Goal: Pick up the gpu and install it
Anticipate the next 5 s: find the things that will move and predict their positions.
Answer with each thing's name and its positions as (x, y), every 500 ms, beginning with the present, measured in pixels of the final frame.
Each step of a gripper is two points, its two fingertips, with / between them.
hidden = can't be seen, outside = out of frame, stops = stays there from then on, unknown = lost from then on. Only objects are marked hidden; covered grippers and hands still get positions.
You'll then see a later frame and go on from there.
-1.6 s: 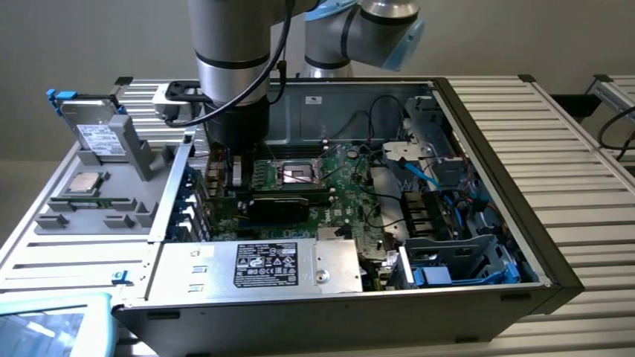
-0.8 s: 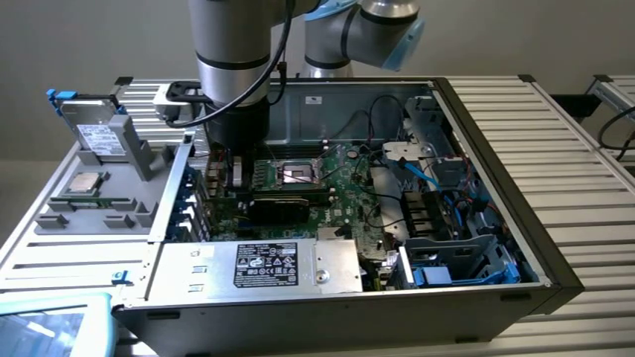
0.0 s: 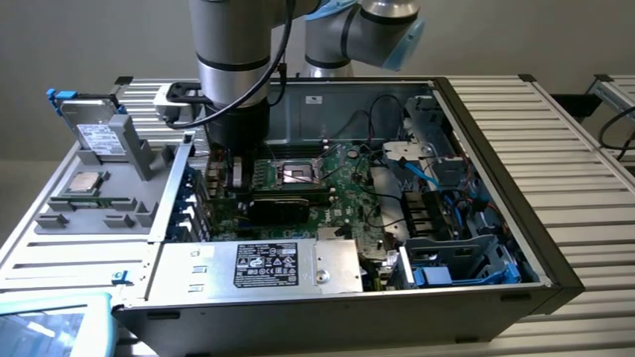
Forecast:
gripper: (245, 199)/(245, 201) (245, 200)/(245, 201) (245, 200)/(245, 201) (245, 198)/(245, 199) (243, 194)/(243, 195) (243, 192)/(243, 193) (253, 191)/(252, 192) (266, 190)/(266, 191) (278, 189)/(278, 190) (288, 188)/(288, 190) (289, 190)/(289, 191)

